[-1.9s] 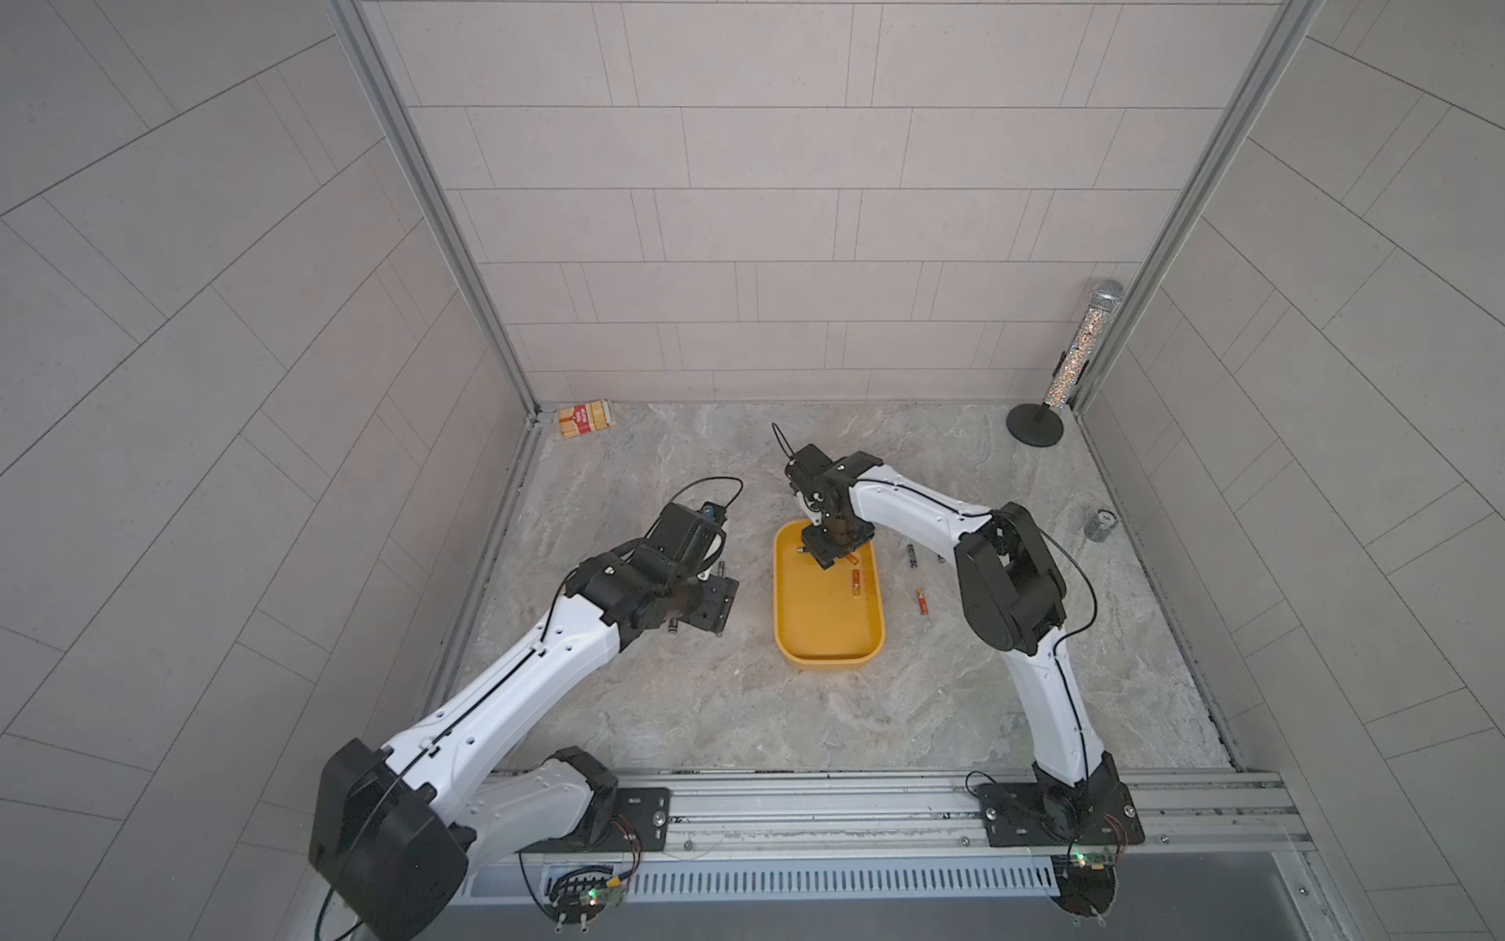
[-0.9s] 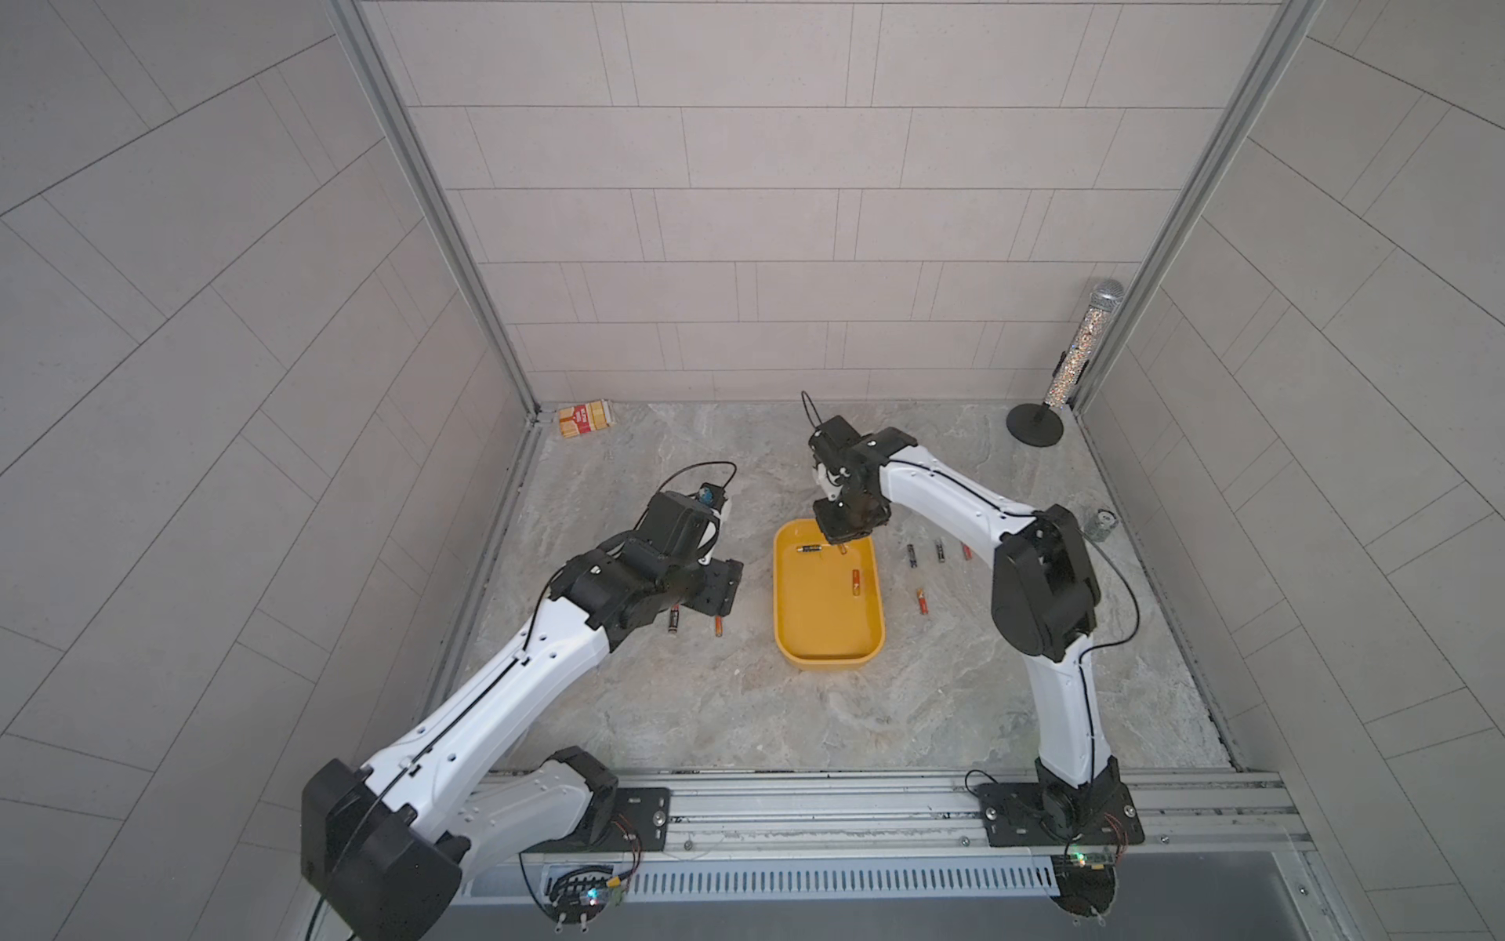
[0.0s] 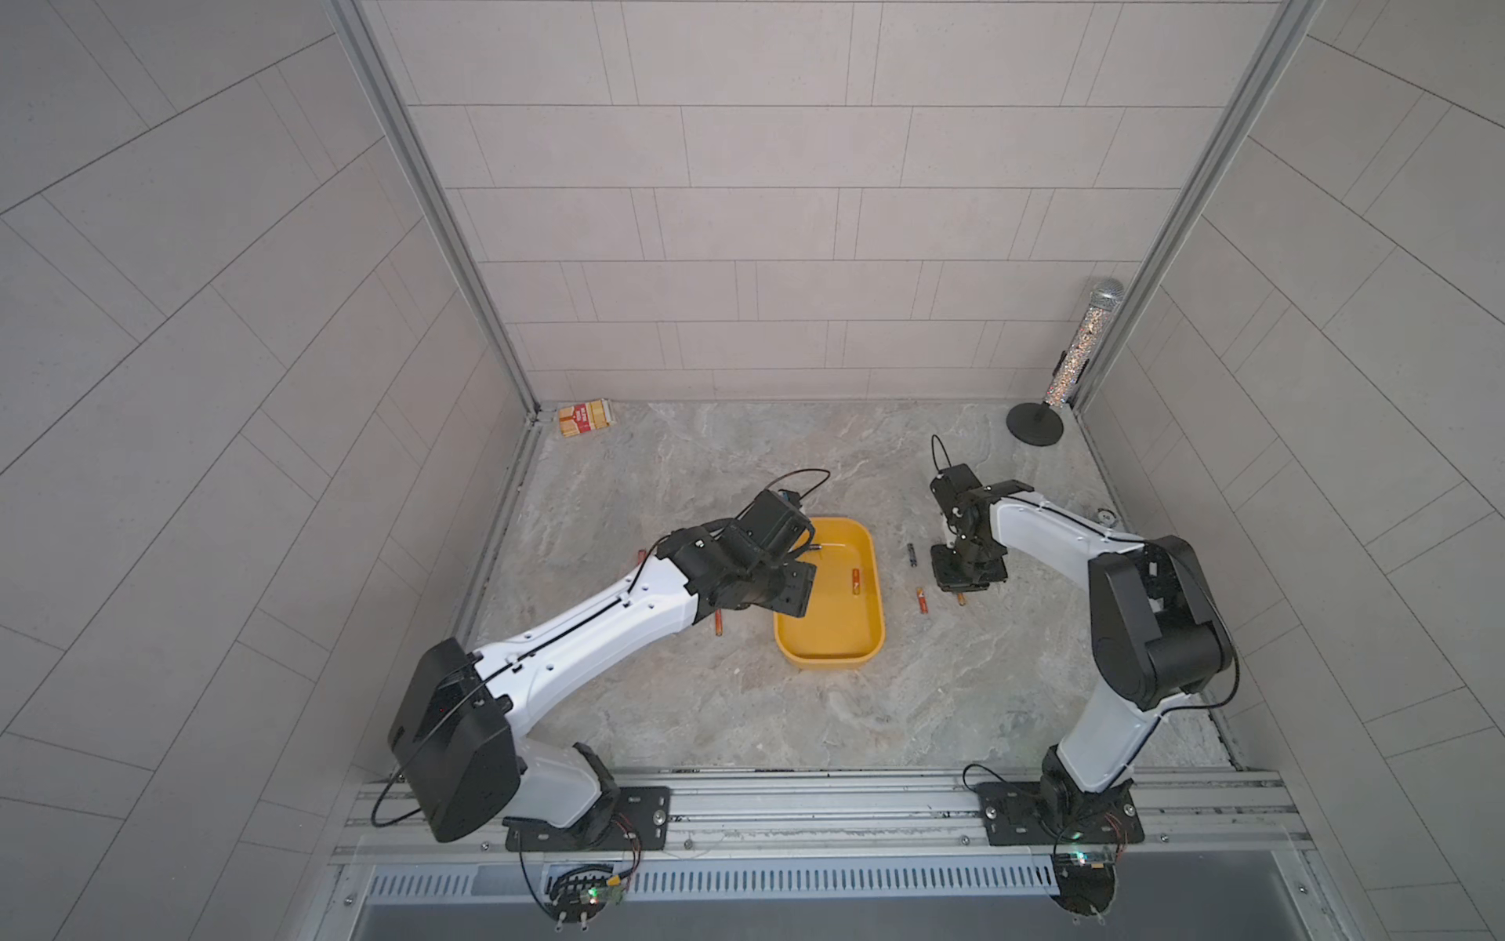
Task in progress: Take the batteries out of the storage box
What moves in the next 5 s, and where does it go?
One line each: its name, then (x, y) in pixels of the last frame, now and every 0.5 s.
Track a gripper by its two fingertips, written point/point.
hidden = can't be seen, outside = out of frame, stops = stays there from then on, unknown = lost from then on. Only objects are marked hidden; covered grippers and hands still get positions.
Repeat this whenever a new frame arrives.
left gripper: (797, 612)/(807, 581) (797, 614)/(807, 583) (797, 609)/(807, 579) (800, 602)/(810, 571) (814, 575)/(830, 555) (837, 578)/(855, 575) (849, 580)/(867, 586) stops
right gripper: (955, 590)/(967, 590) (945, 588)/(957, 588) (943, 590)/(955, 590) (941, 590)/(956, 590) (949, 579)/(965, 573) (988, 569)/(993, 543) (1004, 565)/(1004, 530) stops

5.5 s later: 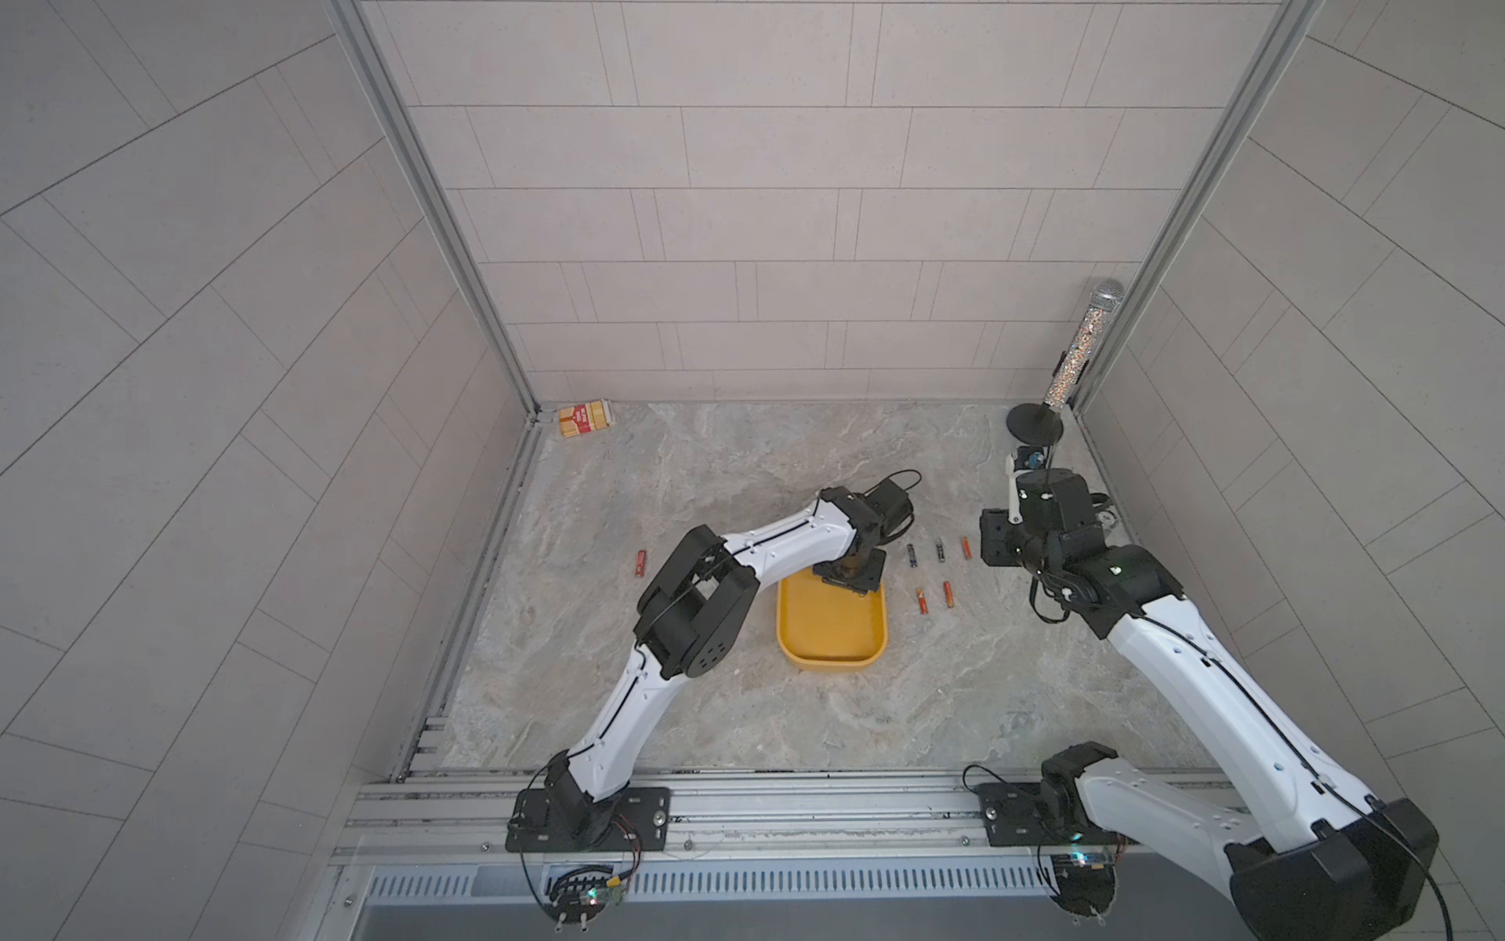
left gripper: (849, 583)/(865, 588) (853, 581)/(868, 586) (857, 581)/(868, 584) (834, 573)/(844, 575) (720, 552)/(730, 552) (629, 608)/(641, 608) (625, 612)/(637, 612) (625, 612)/(640, 612) (623, 607)/(642, 607) (628, 576)/(649, 576) (673, 614)/(680, 581)
right gripper: (992, 562)/(992, 527) (992, 562)/(992, 527) (992, 562)/(992, 527) (981, 566)/(979, 531) (939, 584)/(927, 548) (910, 597)/(896, 561) (908, 598)/(894, 562) (910, 595)/(896, 560) (903, 593)/(889, 558) (839, 583)/(823, 555) (828, 572)/(807, 553)

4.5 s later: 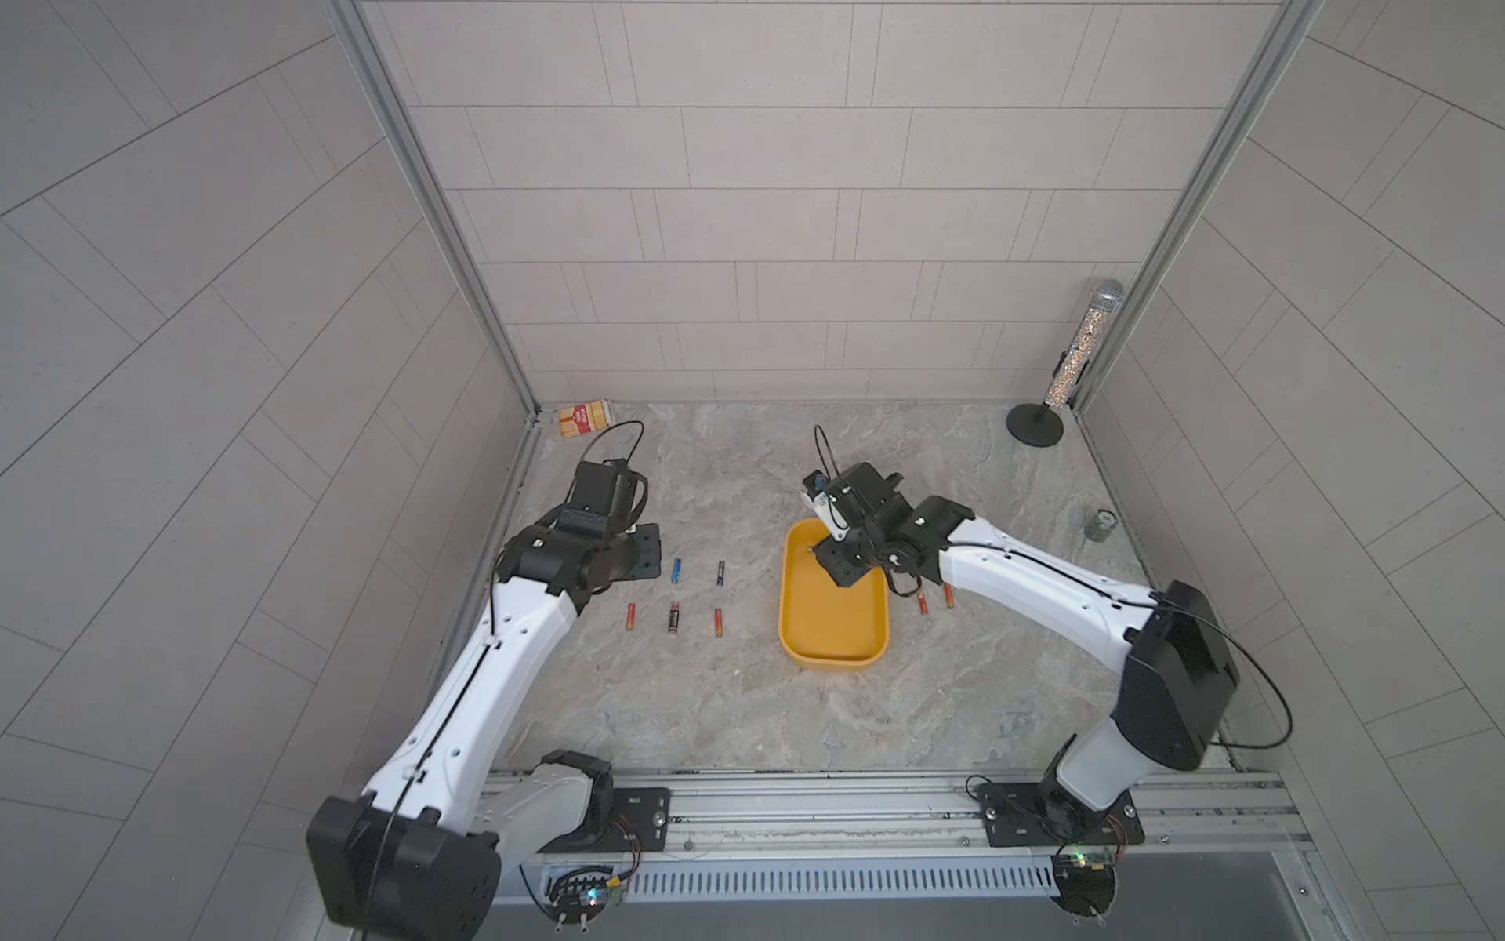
left gripper: (628, 576)/(649, 576) (673, 614)/(680, 581) (676, 609)/(685, 576) (677, 607)/(687, 574) (677, 607)/(687, 574) (679, 607)/(689, 574) (680, 607)/(689, 574) (724, 589)/(739, 552) (803, 593)/(826, 554) (868, 623)/(894, 586) (848, 622)/(873, 584)
right gripper: (839, 583)/(823, 555) (828, 572)/(807, 553) (829, 572)/(808, 560) (824, 563)/(805, 556) (825, 564)/(809, 557) (830, 569)/(818, 564) (835, 568)/(825, 563) (864, 532)/(856, 525) (926, 538)/(926, 531) (974, 598)/(985, 595) (969, 594)/(981, 591)

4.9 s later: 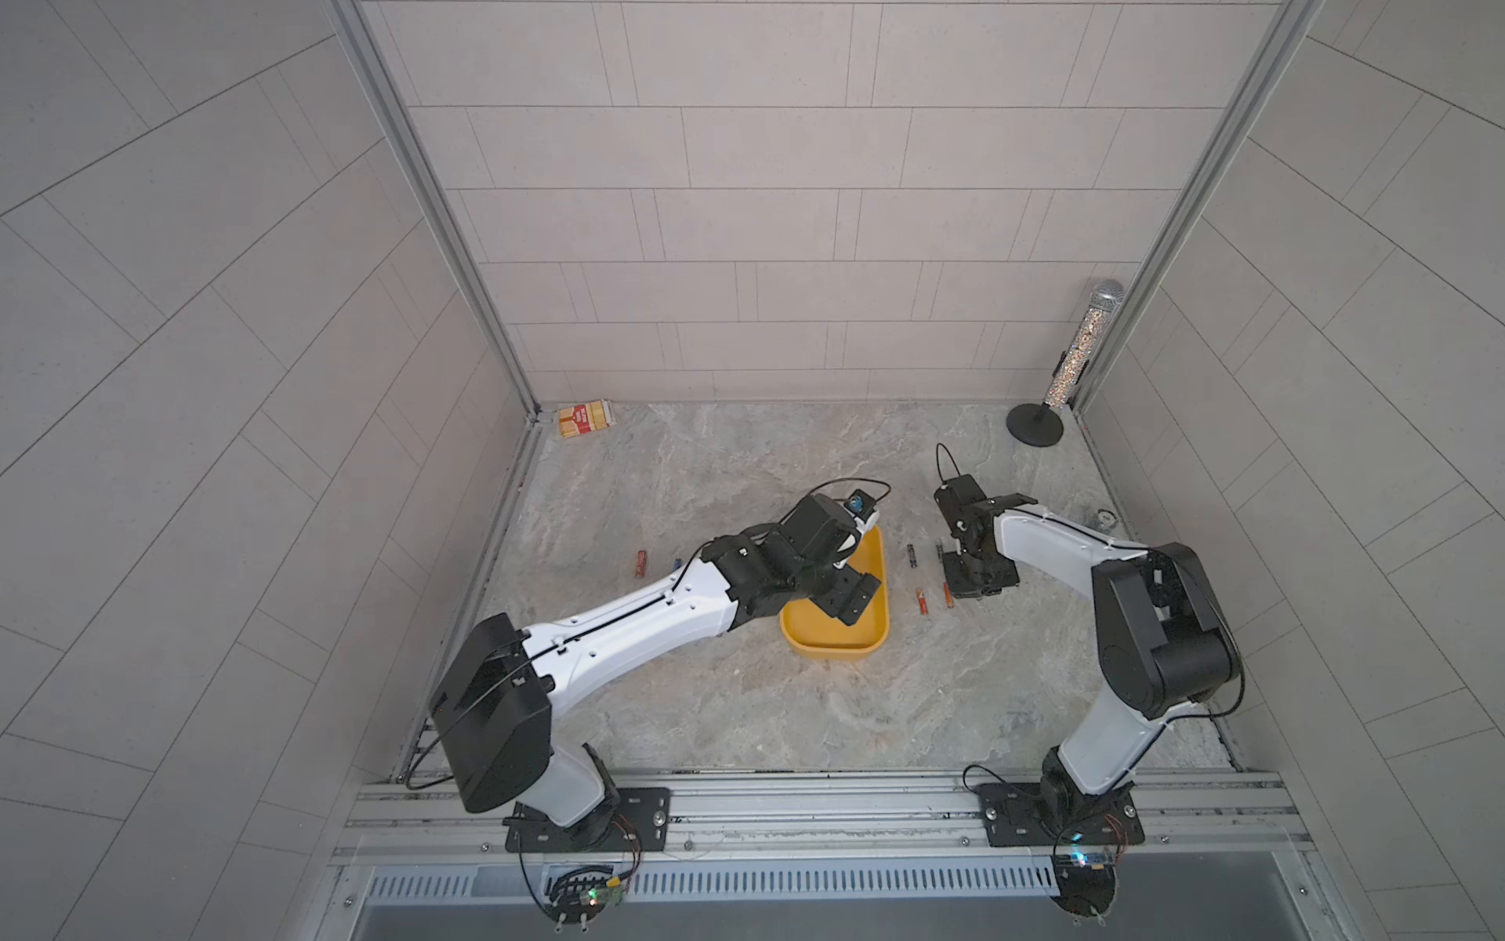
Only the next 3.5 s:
left gripper: (849, 623)/(875, 586) (838, 615)/(861, 575) (798, 586)/(825, 545) (555, 521)/(656, 500) (538, 574)/(644, 559) (548, 576)/(633, 553) (561, 546)/(641, 526) (564, 541)/(644, 525)
right gripper: (969, 593)/(981, 590) (971, 597)/(983, 595) (972, 584)/(997, 582) (1009, 497)/(1126, 496) (1005, 542)/(1106, 566) (989, 542)/(1097, 574) (974, 545)/(1086, 583) (976, 529)/(1086, 569)

